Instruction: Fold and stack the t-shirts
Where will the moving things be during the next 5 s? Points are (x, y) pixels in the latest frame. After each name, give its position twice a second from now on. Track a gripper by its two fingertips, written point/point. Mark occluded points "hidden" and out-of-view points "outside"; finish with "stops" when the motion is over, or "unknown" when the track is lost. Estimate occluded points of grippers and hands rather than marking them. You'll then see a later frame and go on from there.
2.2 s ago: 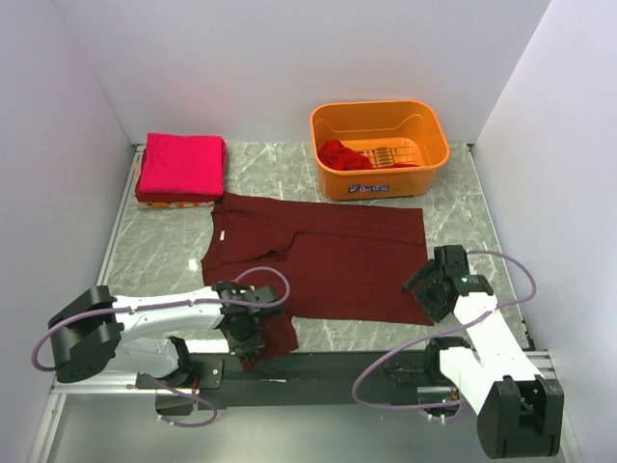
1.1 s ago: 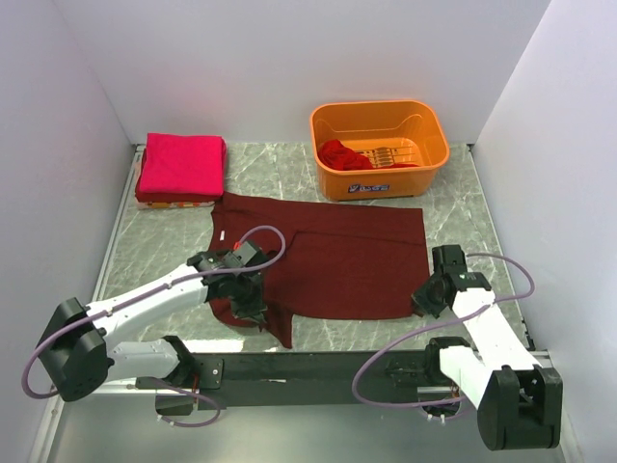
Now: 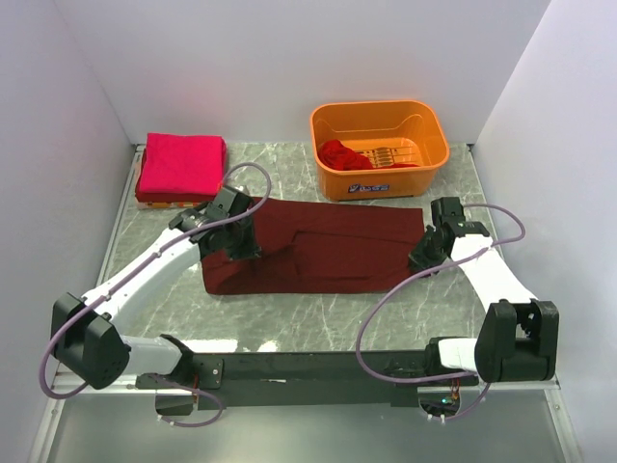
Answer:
dark maroon t-shirt: (312, 246) (312, 240) (313, 238) (313, 237) (313, 237) (313, 237) (313, 237) (313, 237) (306, 242) (302, 250) (302, 253)
robot's left gripper: (258, 254)/(258, 254) (256, 230)/(256, 230) (257, 214)/(257, 214) (240, 201)/(267, 199) (243, 212)/(272, 204) (256, 222)/(284, 215) (240, 199)/(265, 188) (248, 201)/(274, 190) (253, 226)/(279, 216) (271, 201)/(296, 195) (277, 182)/(301, 178)
robot's right gripper: (409, 267)/(409, 267) (408, 253)/(408, 253) (407, 249)/(407, 249) (404, 232)/(418, 243) (382, 238)/(405, 251) (390, 230)/(413, 242) (401, 225)/(424, 239) (389, 232)/(412, 244) (373, 247)/(393, 256) (314, 323)/(338, 319) (277, 351)/(295, 338)

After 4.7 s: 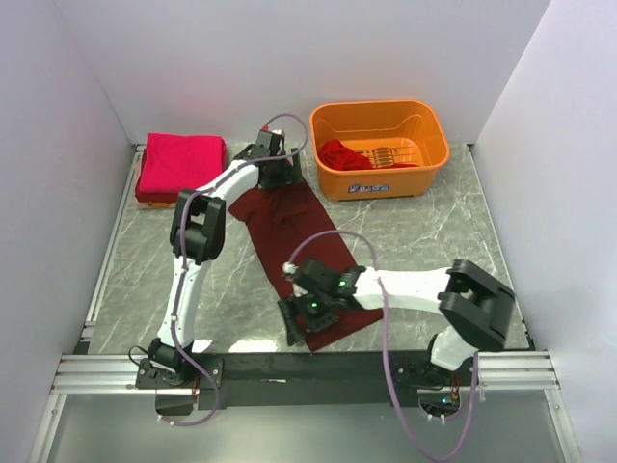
dark maroon t-shirt: (303, 256) (301, 251) (304, 256) (303, 258) (296, 256) (291, 250) stops
robot's left gripper: (276, 187)/(301, 183) (274, 193)/(299, 189) (253, 195)/(280, 189) (250, 200)/(276, 192) (264, 181)/(289, 174) (258, 172)/(282, 164) (258, 193)/(287, 183) (249, 331)/(281, 322) (254, 345)/(275, 339) (271, 340)/(271, 340) (266, 349)/(266, 349)
robot's right gripper: (288, 343)/(310, 332) (285, 344)/(304, 330) (308, 274)/(331, 268) (314, 286)/(336, 281) (298, 307)/(319, 301) (295, 293)/(319, 287) (324, 284)/(347, 281) (333, 321)/(355, 319) (333, 330)/(351, 330) (333, 332)/(339, 332) (338, 341)/(338, 341)

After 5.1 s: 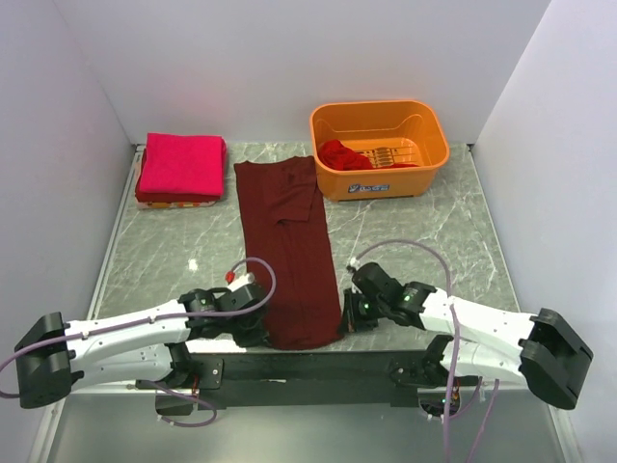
dark maroon t-shirt: (289, 252) (285, 229) (284, 222) (283, 218) (283, 217) (283, 217) (283, 217) (283, 217) (284, 219) (285, 233) (290, 268)
robot's left gripper: (269, 342)/(269, 342) (260, 284)/(260, 283) (258, 244)/(258, 244) (255, 231)/(255, 231) (246, 227)/(263, 217) (236, 232)/(263, 217) (238, 275)/(260, 262) (251, 271)/(252, 271) (253, 270)/(253, 270) (253, 293)/(253, 293) (250, 330)/(250, 330)
robot's right gripper: (338, 331)/(338, 331) (323, 264)/(323, 264) (316, 233)/(316, 233) (312, 219)/(312, 219) (304, 209)/(315, 212) (312, 226)/(329, 230) (321, 259)/(336, 261) (325, 265)/(334, 267) (326, 263)/(326, 263) (330, 292)/(330, 292) (339, 329)/(339, 329)

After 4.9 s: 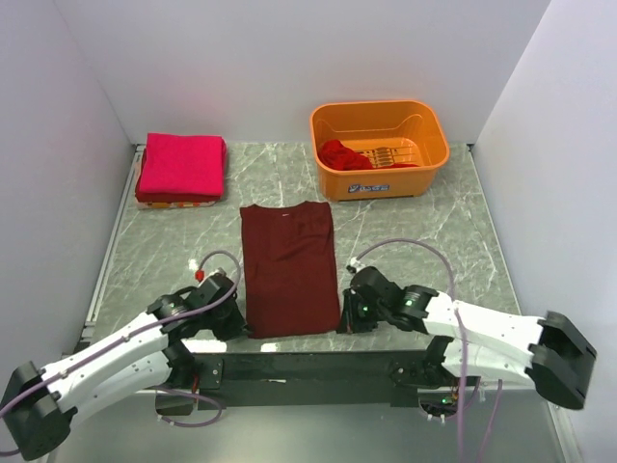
dark maroon t-shirt: (290, 270) (289, 251) (289, 238) (289, 233) (287, 229) (286, 230) (286, 230) (286, 234) (282, 262) stops
robot's left gripper: (251, 330)/(251, 330) (258, 287)/(258, 287) (246, 234)/(246, 234) (244, 211)/(244, 211) (243, 205)/(243, 205) (234, 209)/(258, 191) (239, 225)/(263, 207) (254, 242)/(276, 226) (240, 274)/(265, 258) (224, 276)/(251, 259) (230, 271)/(246, 263)
robot's right gripper: (337, 330)/(337, 330) (337, 274)/(337, 274) (332, 222)/(332, 222) (326, 201)/(326, 201) (316, 195)/(316, 195) (305, 194)/(320, 195) (302, 208)/(325, 210) (301, 234)/(324, 235) (299, 275)/(323, 273) (318, 241)/(347, 242) (351, 226)/(382, 233)

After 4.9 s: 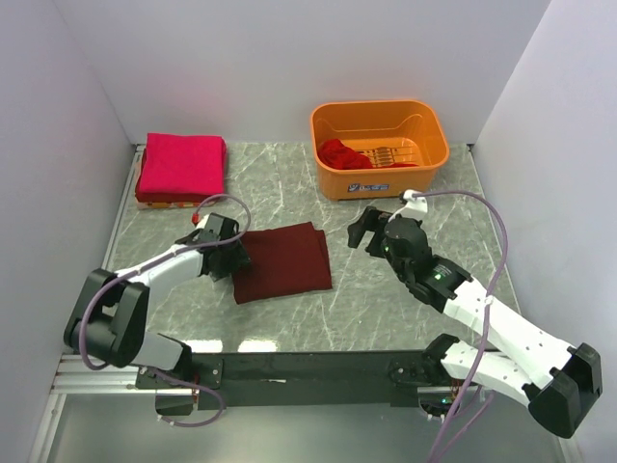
dark maroon t-shirt: (282, 262) (282, 258) (255, 241) (239, 205) (214, 177) (195, 157) (196, 153) (198, 149) (195, 145) (189, 147) (179, 149)
robot's left gripper: (228, 273)/(247, 263) (244, 257)/(244, 257) (220, 219)/(220, 219) (212, 176)/(212, 176) (192, 140)/(192, 140) (177, 118)/(177, 118) (181, 113)/(181, 113) (186, 108)/(186, 108) (183, 102)/(183, 102) (174, 117)/(174, 117) (149, 120)/(149, 120)
robot's right gripper: (350, 226)/(381, 233) (355, 228)/(386, 235) (359, 235)/(390, 241) (361, 233)/(392, 239) (363, 234)/(393, 239) (362, 235)/(393, 240) (361, 235)/(392, 241) (360, 237)/(391, 242) (360, 237)/(391, 242) (362, 236)/(393, 242) (365, 236)/(396, 242)

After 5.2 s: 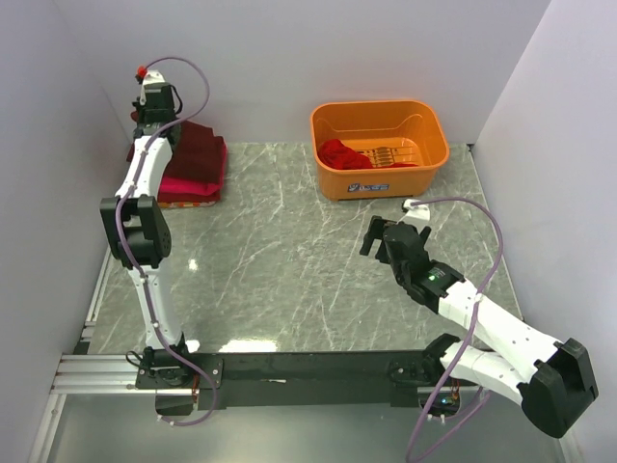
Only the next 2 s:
robot's left gripper: (144, 127)/(144, 127) (137, 154)/(137, 153) (137, 172)/(144, 170) (117, 152)/(145, 138) (172, 144)/(201, 122)
robot's right gripper: (367, 236)/(398, 242) (368, 233)/(399, 240) (368, 233)/(400, 241) (371, 231)/(402, 239) (377, 225)/(408, 234)

